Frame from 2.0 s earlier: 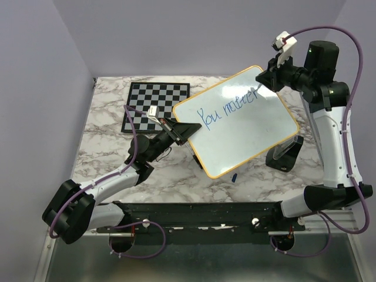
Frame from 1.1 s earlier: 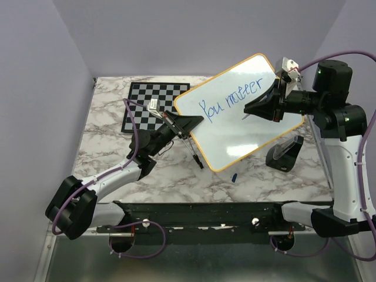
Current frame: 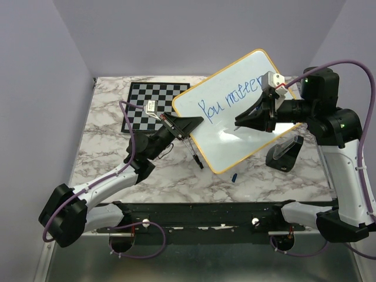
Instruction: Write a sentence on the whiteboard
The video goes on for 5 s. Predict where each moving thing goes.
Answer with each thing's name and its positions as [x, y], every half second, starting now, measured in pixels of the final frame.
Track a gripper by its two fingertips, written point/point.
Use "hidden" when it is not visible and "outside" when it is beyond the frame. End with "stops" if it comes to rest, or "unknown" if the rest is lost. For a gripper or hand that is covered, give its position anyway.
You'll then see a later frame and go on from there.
blue marker pen: [248, 119] [249, 118] [240, 124] [237, 123] [237, 118] [236, 115] [236, 115] [234, 114] [234, 116] [238, 124] [236, 122]
robot's right gripper: [235, 121]/[235, 119] [236, 120]/[236, 118] [222, 130]/[222, 128] [223, 127]/[223, 124] [223, 120]/[223, 118] [222, 119]/[222, 117] [222, 118]/[223, 116] [219, 116]/[220, 114] [221, 119]/[221, 117] [226, 128]/[226, 126] [223, 125]/[223, 123]

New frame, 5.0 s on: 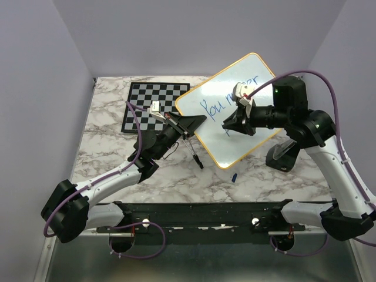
blue marker pen: [236, 122] [235, 125] [238, 130] [239, 127] [242, 121] [243, 118] [243, 118] [242, 118] [240, 120] [239, 120] [238, 115]
robot's right gripper: [223, 125]/[223, 123] [220, 129]/[220, 127] [225, 131]/[226, 129] [225, 127]/[225, 125] [231, 120]/[232, 118] [230, 120]/[231, 118] [229, 119]/[230, 117] [229, 119]/[230, 117] [227, 120]/[228, 118] [226, 123]/[227, 121] [227, 116]/[228, 115]

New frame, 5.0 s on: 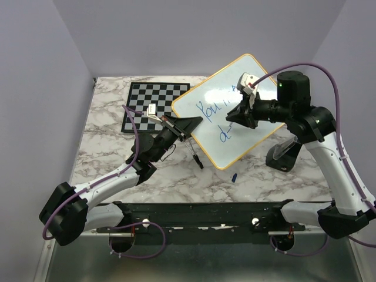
blue marker pen: [238, 115] [238, 122] [244, 116] [243, 114] [243, 107] [243, 119] [250, 110] stops
robot's right gripper: [227, 116]/[228, 115] [226, 124]/[226, 122] [233, 118]/[234, 116] [233, 114]/[233, 112] [233, 108]/[234, 106] [232, 120]/[233, 118] [239, 111]/[240, 109] stops

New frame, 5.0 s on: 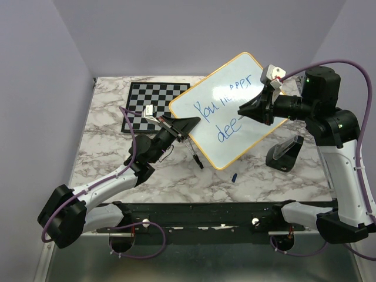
blue marker pen: [250, 109] [250, 110] [249, 110] [247, 108] [246, 108] [248, 116] [248, 110] [248, 104] [251, 108] [249, 107] [251, 97]
robot's right gripper: [239, 110]/[240, 108] [239, 110]/[240, 108] [239, 110]/[239, 108] [238, 107]/[239, 105] [235, 109]/[236, 107] [239, 120]/[240, 118] [237, 110]/[238, 109] [237, 104]/[238, 102] [241, 107]/[242, 105] [237, 111]/[237, 109] [242, 94]/[243, 92]

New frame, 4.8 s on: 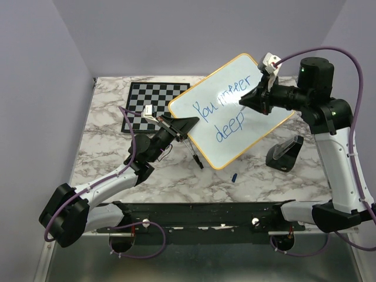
blue marker pen: [250, 100] [251, 92] [249, 97] [251, 98] [252, 98] [254, 100] [256, 105] [255, 99] [256, 102] [257, 113] [257, 110]
robot's right gripper: [240, 100]/[241, 98] [241, 91]/[242, 90] [239, 97]/[241, 95] [242, 105]/[244, 104] [246, 102]/[247, 100] [243, 100]/[244, 98] [246, 106]/[247, 105] [246, 96]/[247, 95] [246, 101]/[247, 99] [248, 115]/[249, 114] [245, 113]/[245, 111]

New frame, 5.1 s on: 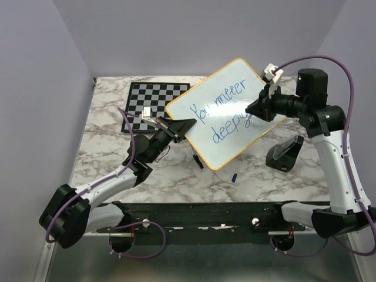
yellow-framed whiteboard: [227, 113] [224, 112] [219, 112] [218, 117] [221, 120] [225, 124] [221, 122] [214, 118] [209, 112] [206, 116] [206, 119]
blue marker pen: [257, 109] [282, 81] [274, 98] [270, 107] [269, 111] [268, 115] [267, 117] [266, 119] [265, 121] [264, 122] [263, 124]
robot's left gripper: [196, 119]/[196, 119] [192, 118]/[192, 118] [190, 113]/[190, 113] [190, 116]/[190, 116] [188, 116]/[188, 116] [190, 118]/[190, 118] [191, 123]/[191, 123] [187, 123]/[187, 123] [182, 113]/[182, 113] [181, 119]/[181, 119] [181, 121]/[181, 121]
robot's right gripper: [247, 108]/[248, 107] [270, 79]/[272, 77] [262, 96]/[263, 94] [257, 106]/[258, 104] [256, 105]/[257, 103] [256, 112]/[257, 110] [254, 119]/[255, 117] [253, 119]/[254, 117] [253, 120]/[253, 118] [251, 122]/[252, 120] [251, 124]/[251, 122]

